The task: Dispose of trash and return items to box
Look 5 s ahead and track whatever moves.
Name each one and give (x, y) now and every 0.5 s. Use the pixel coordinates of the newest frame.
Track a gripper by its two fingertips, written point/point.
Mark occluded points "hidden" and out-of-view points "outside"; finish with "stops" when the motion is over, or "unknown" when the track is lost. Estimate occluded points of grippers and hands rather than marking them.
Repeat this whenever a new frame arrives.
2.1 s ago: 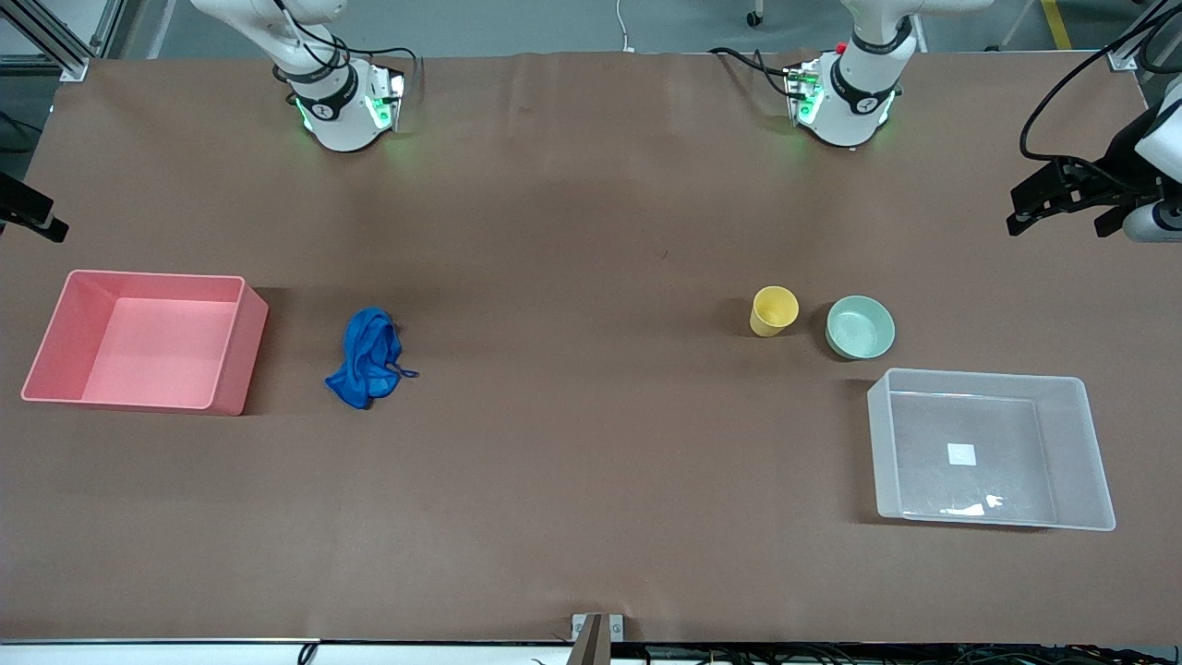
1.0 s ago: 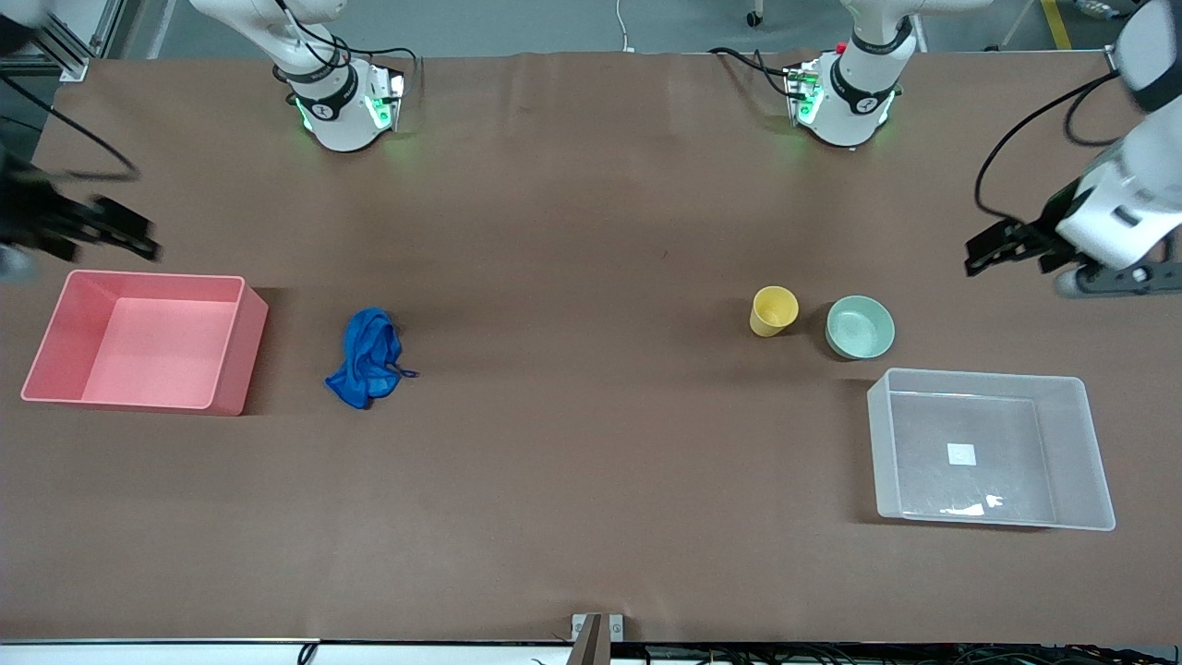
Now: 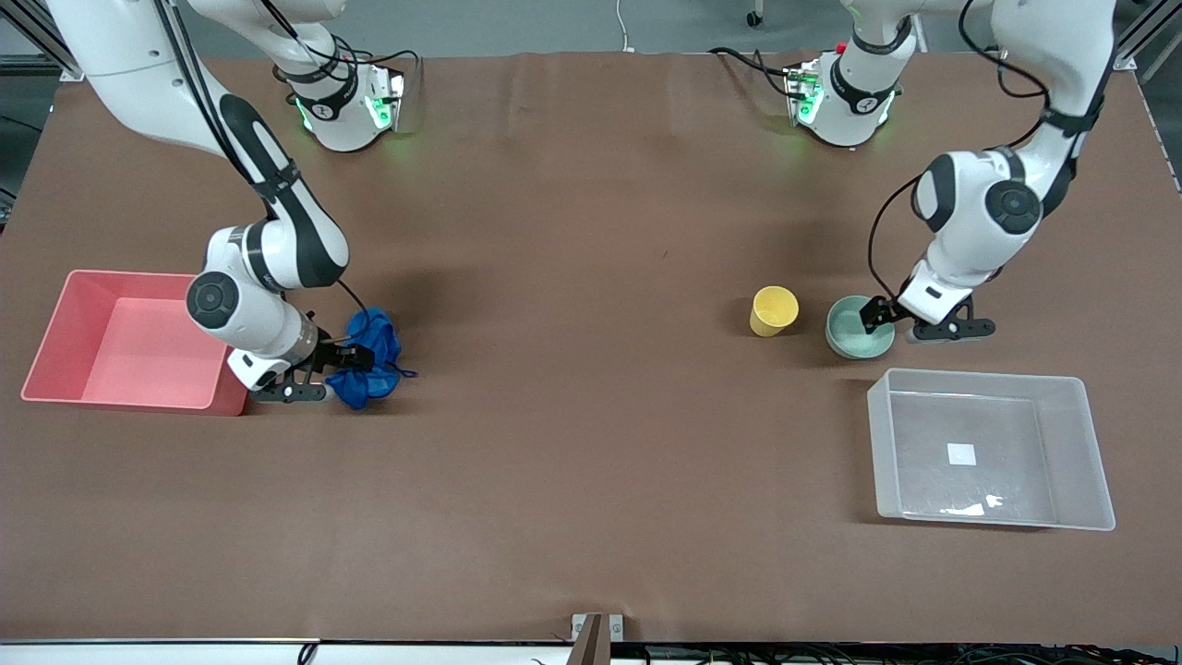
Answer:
blue cloth: (367, 358) (366, 358) (342, 352) (220, 337) (114, 332) (148, 338) (183, 345) stops
mint green bowl: (861, 327) (861, 328) (870, 326) (914, 319) (951, 410) (947, 426) (944, 442) stops
robot's left gripper: (869, 330)/(915, 327) (870, 339)/(890, 337) (891, 328)/(892, 328) (947, 321)/(949, 321) (980, 421)/(982, 421) (986, 446)/(988, 446) (969, 451)/(987, 452) (978, 425)/(1039, 431) (877, 335)/(937, 343) (799, 310)/(849, 320) (778, 307)/(813, 316)
robot's right gripper: (321, 368)/(367, 367) (341, 361)/(362, 361) (329, 352)/(336, 353) (175, 339)/(183, 340) (83, 340)/(91, 341) (138, 345)/(145, 344) (130, 347)/(171, 346) (89, 325)/(148, 332) outside/(61, 250) outside/(69, 225) outside/(65, 227)

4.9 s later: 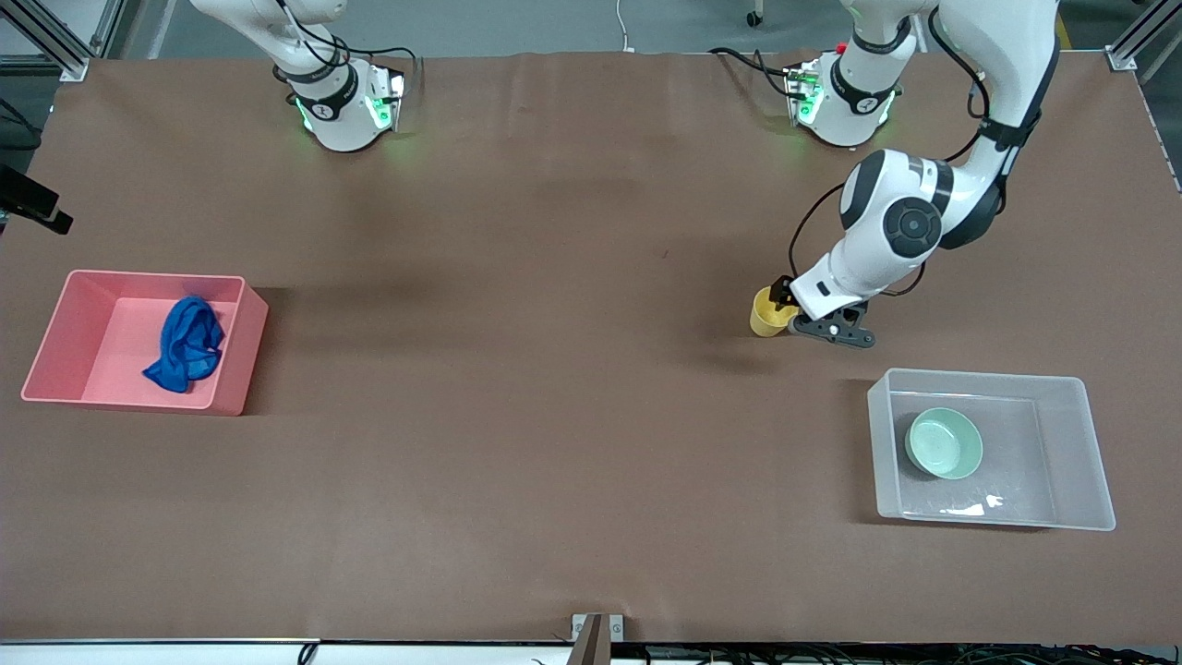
yellow cup: (774, 310) (774, 310) (861, 357) (949, 404) (967, 422) (962, 430) stops
robot's left gripper: (779, 306)/(821, 317) (785, 313)/(793, 315) (824, 336)/(826, 336) (969, 404)/(971, 404) (1000, 430)/(1002, 430) (982, 430)/(989, 431) (988, 440)/(1036, 447) (1005, 379)/(1077, 389) (988, 256)/(1062, 262) (1036, 237)/(1120, 245) (1015, 234)/(1098, 238)

